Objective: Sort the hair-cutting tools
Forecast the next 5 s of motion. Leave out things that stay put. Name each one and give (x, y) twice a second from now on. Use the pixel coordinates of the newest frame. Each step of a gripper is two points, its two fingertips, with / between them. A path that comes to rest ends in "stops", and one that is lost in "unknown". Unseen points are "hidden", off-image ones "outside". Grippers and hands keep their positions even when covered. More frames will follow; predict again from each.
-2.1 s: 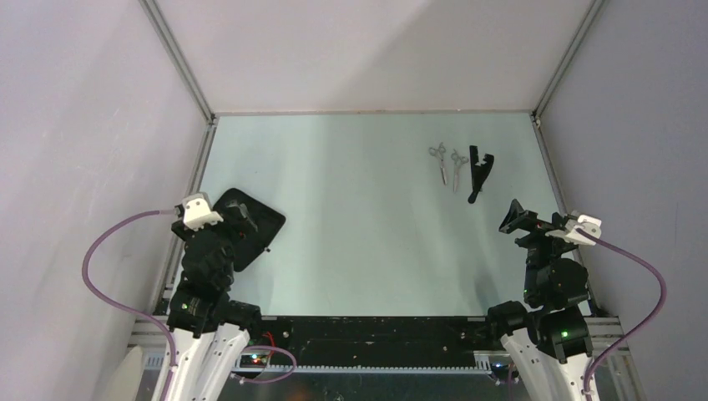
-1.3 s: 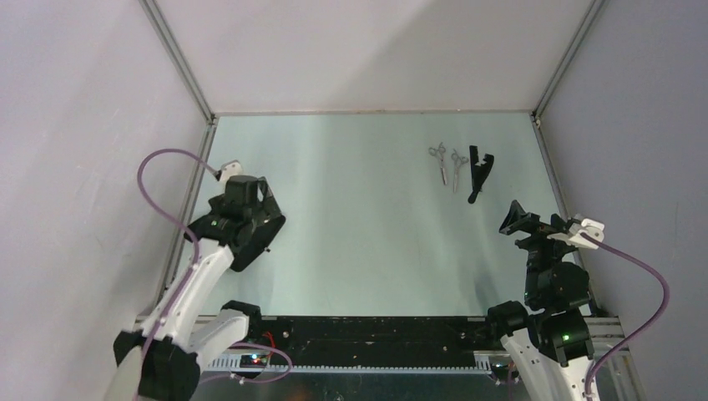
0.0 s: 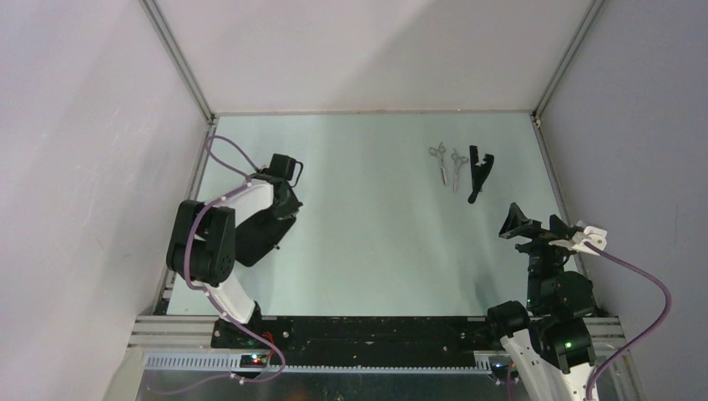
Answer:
black zippered tool case: (247, 227) (301, 220) (345, 215) stops
silver cutting scissors: (457, 168) (457, 168) (457, 168) (457, 168) (457, 168) (457, 168) (457, 168) (457, 168) (457, 169) (455, 190) (439, 215)
robot's left gripper: (293, 215)/(293, 215) (350, 209)/(350, 209) (390, 196)/(395, 193) (341, 170)/(365, 157) (230, 186)/(261, 172) (211, 222)/(246, 210) (214, 220)/(249, 209) (216, 218)/(250, 207) stops
robot's right gripper: (514, 202)/(551, 213) (514, 202)/(551, 213) (512, 202)/(549, 212) (488, 199)/(523, 205) (471, 183)/(506, 190) (463, 177)/(492, 190) (457, 170)/(476, 177) (453, 169)/(463, 172) (454, 174)/(459, 175) (458, 187)/(458, 187) (443, 230)/(443, 230)

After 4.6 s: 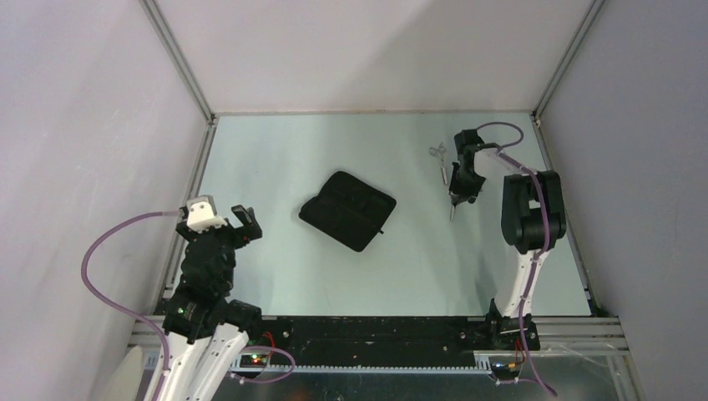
silver cutting scissors: (455, 198) (433, 222) (405, 230) (393, 239) (394, 247) (394, 247) (395, 248) (395, 245) (391, 230) (385, 219) (381, 214)
robot's left gripper: (215, 218)/(250, 208) (229, 216)/(263, 210) (282, 218)/(308, 219) (324, 231)/(349, 235) (311, 228)/(338, 229) (299, 230)/(328, 229) (298, 231)/(327, 230) (312, 231)/(340, 232) (338, 236)/(363, 241) (361, 238)/(385, 249) (372, 239)/(376, 241)
robot's right gripper: (456, 202)/(456, 202) (438, 236)/(438, 236) (407, 235)/(407, 235) (394, 234)/(394, 234) (391, 241)/(407, 240) (389, 249)/(401, 247) (394, 248)/(397, 247) (400, 246)/(400, 246) (391, 233)/(391, 233) (384, 218)/(384, 218) (380, 222)/(380, 222)

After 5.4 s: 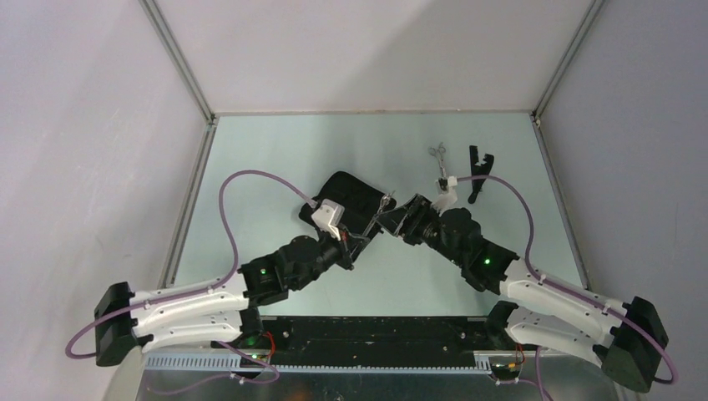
black zippered tool case: (347, 210) (347, 210) (347, 210) (347, 210) (347, 210) (347, 210) (347, 210) (350, 214) (354, 221) (356, 237) (357, 249)
silver cutting scissors: (378, 215) (363, 217) (375, 235) (380, 241) (382, 240) (385, 217) (389, 210) (391, 208) (393, 209) (402, 211) (395, 224)
robot's left gripper: (368, 237)/(368, 237) (347, 240)/(347, 240) (355, 256)/(355, 256) (359, 261)/(359, 261) (354, 254)/(359, 261) (310, 208)/(331, 211) (305, 182)/(325, 183) (315, 195)/(327, 199) (323, 212)/(323, 212) (328, 256)/(328, 256) (309, 254)/(326, 257)
robot's right gripper: (376, 215)/(386, 220) (405, 213)/(418, 203) (401, 233)/(404, 214) (400, 239)/(399, 231) (403, 240)/(403, 240) (407, 222)/(407, 222) (406, 216)/(406, 216) (405, 214)/(405, 214) (406, 216)/(406, 216) (416, 218)/(416, 218) (412, 229)/(412, 229)

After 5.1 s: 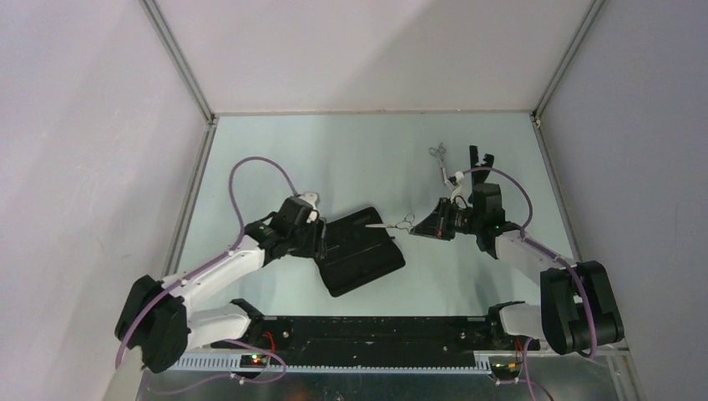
silver cutting scissors: (394, 225) (393, 228) (394, 231) (393, 234) (393, 236) (395, 237) (395, 237) (395, 237) (391, 238) (384, 240) (375, 240)
robot's left gripper: (307, 249)/(325, 251) (305, 247)/(316, 245) (315, 239)/(319, 239) stops
robot's right gripper: (412, 231)/(412, 231) (410, 228)/(410, 228) (413, 232)/(413, 232) (409, 239)/(409, 239) (407, 238)/(407, 238) (408, 237)/(414, 240) (412, 236)/(421, 236) (407, 232)/(415, 232) (404, 236)/(409, 235) (399, 234)/(403, 232) (390, 232)/(394, 230)

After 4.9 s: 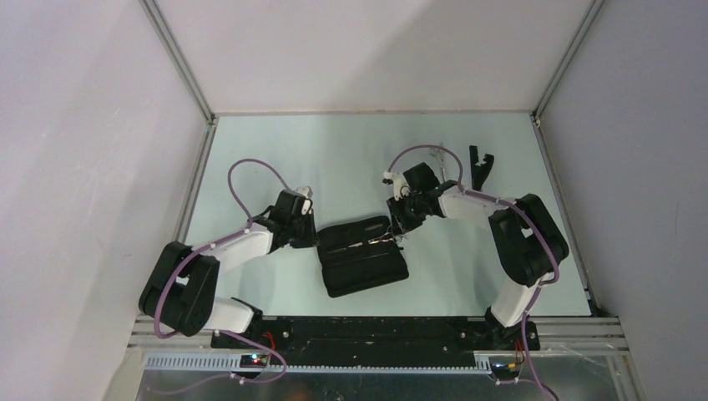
robot's left gripper: (319, 243)/(319, 243) (319, 243)/(320, 243) (319, 243)/(320, 243) (319, 243)/(320, 243) (320, 243)/(321, 243) (323, 243)/(324, 243) (323, 243)/(324, 243) (325, 242)/(325, 242) (328, 242)/(329, 242) (320, 237)/(334, 235) (270, 210)/(301, 205)
robot's right gripper: (393, 233)/(397, 231) (385, 232)/(389, 230) (388, 231)/(393, 228) (388, 227)/(394, 224) (381, 228)/(386, 226) (371, 234)/(375, 232) (384, 228)/(391, 225) (382, 237)/(388, 235) (375, 242)/(381, 241) (382, 226)/(392, 223) (429, 191)/(448, 191)

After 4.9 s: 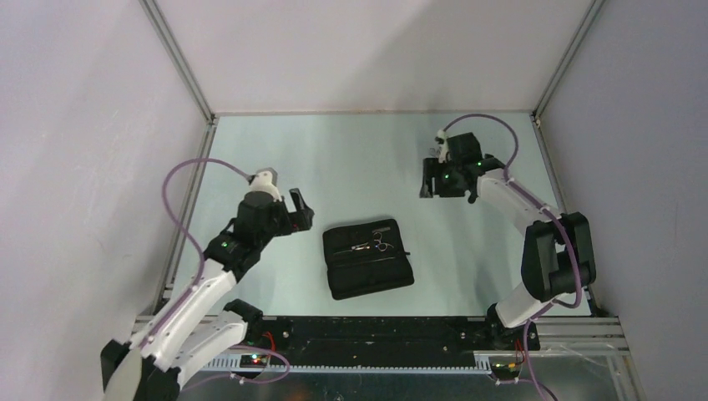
silver thinning scissors: (440, 162) (440, 162) (440, 162) (436, 170) (431, 223) (433, 236) (434, 238) (432, 237) (427, 227) (398, 226) (388, 221)
robot's left gripper: (282, 216)/(311, 211) (231, 206)/(267, 199) (219, 211)/(255, 205) (219, 210)/(255, 204) (220, 210)/(256, 204) (221, 210)/(256, 204) (222, 210)/(258, 205) (226, 211)/(262, 206) (262, 208)/(294, 206) (318, 204)/(338, 202) (359, 210)/(373, 207)
robot's right gripper: (421, 195)/(440, 195) (437, 171)/(453, 171) (438, 173)/(446, 173) (442, 181)/(442, 181) (438, 238)/(438, 238) (433, 249)/(444, 248) (430, 239)/(440, 238) (434, 237)/(434, 237) (428, 221)/(428, 221) (397, 220)/(397, 220) (384, 220)/(384, 220)

